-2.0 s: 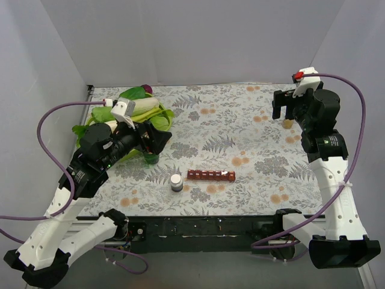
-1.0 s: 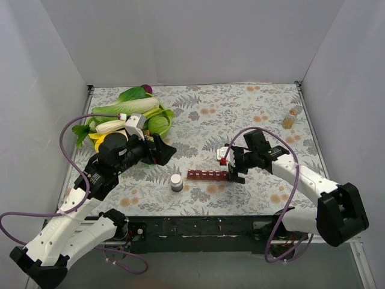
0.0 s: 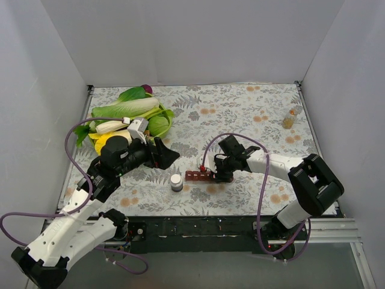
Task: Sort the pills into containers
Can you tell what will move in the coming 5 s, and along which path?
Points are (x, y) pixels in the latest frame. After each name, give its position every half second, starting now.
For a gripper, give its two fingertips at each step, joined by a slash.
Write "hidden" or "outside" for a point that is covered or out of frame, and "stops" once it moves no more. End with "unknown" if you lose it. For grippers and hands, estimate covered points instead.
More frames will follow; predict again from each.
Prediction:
red weekly pill organizer: (209, 176) (224, 176) (229, 179) stops
robot's left gripper: (163, 149)/(180, 154) (190, 160)/(198, 178) (204, 169)/(205, 191) (206, 171)/(208, 190) (207, 172)/(208, 187) (207, 175)/(208, 184) (207, 178)/(208, 186) (207, 179)/(208, 187) (204, 173)/(208, 181) (201, 169)/(207, 181) (204, 169)/(208, 186)
robot's right gripper: (216, 181)/(215, 172) (233, 179)/(233, 170) (235, 185)/(234, 176) stops

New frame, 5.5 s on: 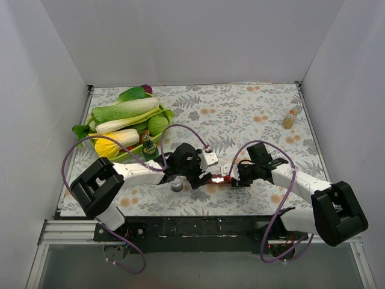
clear bottle of yellow pills: (291, 118) (291, 118) (291, 118) (291, 118) hidden (291, 118) (291, 118) (287, 117) (233, 139) (212, 149) (211, 151)
robot's left gripper: (201, 167)/(206, 182) (199, 161)/(207, 172) (198, 160)/(208, 171) (191, 136)/(206, 150) (171, 141)/(188, 156) (164, 152)/(181, 167) (165, 154)/(182, 168) (167, 153)/(183, 167) (171, 153)/(186, 168) (175, 155)/(190, 167) (183, 155)/(198, 167)
robot's right gripper: (233, 184)/(231, 174) (233, 184)/(231, 174) (233, 183)/(231, 174) (233, 187)/(231, 169) (249, 145)/(259, 129) (287, 114)/(306, 112) (285, 120)/(302, 120) (283, 119)/(291, 118) (234, 142)/(237, 134) (210, 158)/(211, 144) (223, 147)/(228, 129)

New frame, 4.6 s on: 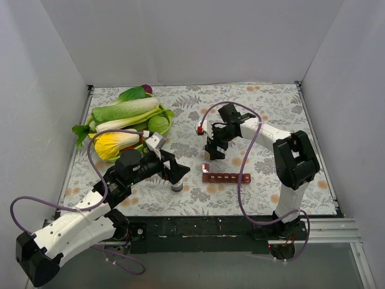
clear bottle of yellow pills: (211, 151) (211, 151) (211, 151) (209, 150) (210, 153) (217, 161) (223, 156) (223, 157) (223, 160) (220, 164) (217, 172)
robot's left gripper: (175, 155)/(190, 168) (185, 154)/(200, 165) (195, 149)/(213, 152) (203, 147)/(217, 148) (204, 151)/(214, 152) (213, 157)/(221, 156) (220, 156)/(228, 153) (221, 156)/(230, 153) (214, 152)/(229, 147) (194, 150)/(205, 166) (207, 166)/(209, 188)
robot's right gripper: (210, 159)/(211, 143) (228, 147)/(233, 129) (238, 149)/(248, 134) (237, 150)/(247, 136) (236, 163)/(240, 146) (227, 168)/(230, 149) (221, 164)/(226, 148) (220, 164)/(223, 153) (220, 169)/(221, 158) (219, 173)/(218, 162) (216, 181)/(214, 168)

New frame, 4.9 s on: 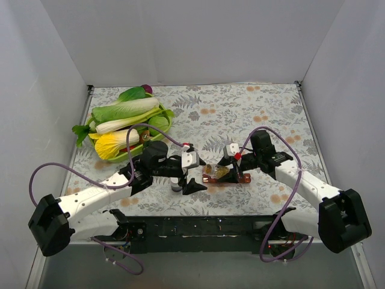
robot's left gripper: (206, 165)/(208, 188) (207, 162)/(210, 181) (210, 167)/(212, 176) (209, 167)/(214, 171) (203, 160)/(214, 154) (189, 158)/(200, 172) (194, 161)/(199, 185) (200, 161)/(203, 185) (210, 166)/(212, 185) (212, 171)/(215, 179) (209, 171)/(215, 173)

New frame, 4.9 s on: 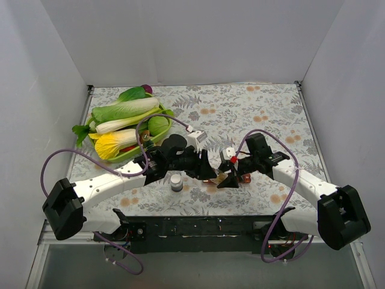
robot's left gripper: (210, 172)/(215, 174) (208, 169)/(215, 166) (187, 164)/(205, 160) (202, 170)/(206, 193) (212, 165)/(214, 183) (213, 170)/(214, 179) (211, 173)/(215, 179) (203, 173)/(214, 176) (206, 163)/(215, 183) (211, 161)/(217, 178) (215, 166)/(218, 173)

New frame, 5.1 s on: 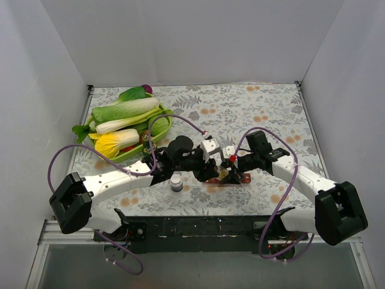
clear bottle of yellow pills: (218, 172) (218, 166) (217, 163) (218, 163) (220, 170) stops
robot's left gripper: (215, 166)/(218, 173) (208, 164)/(214, 164) (207, 162)/(214, 156) (194, 160)/(208, 160) (194, 156)/(200, 179) (208, 160)/(208, 184) (214, 165)/(215, 178) (213, 166)/(216, 172) (211, 169)/(219, 163) (201, 164)/(215, 162) (205, 163)/(210, 186)
robot's right gripper: (218, 182)/(216, 170) (217, 176)/(216, 164) (217, 171)/(217, 159) (218, 172)/(217, 160) (219, 179)/(218, 166) stops

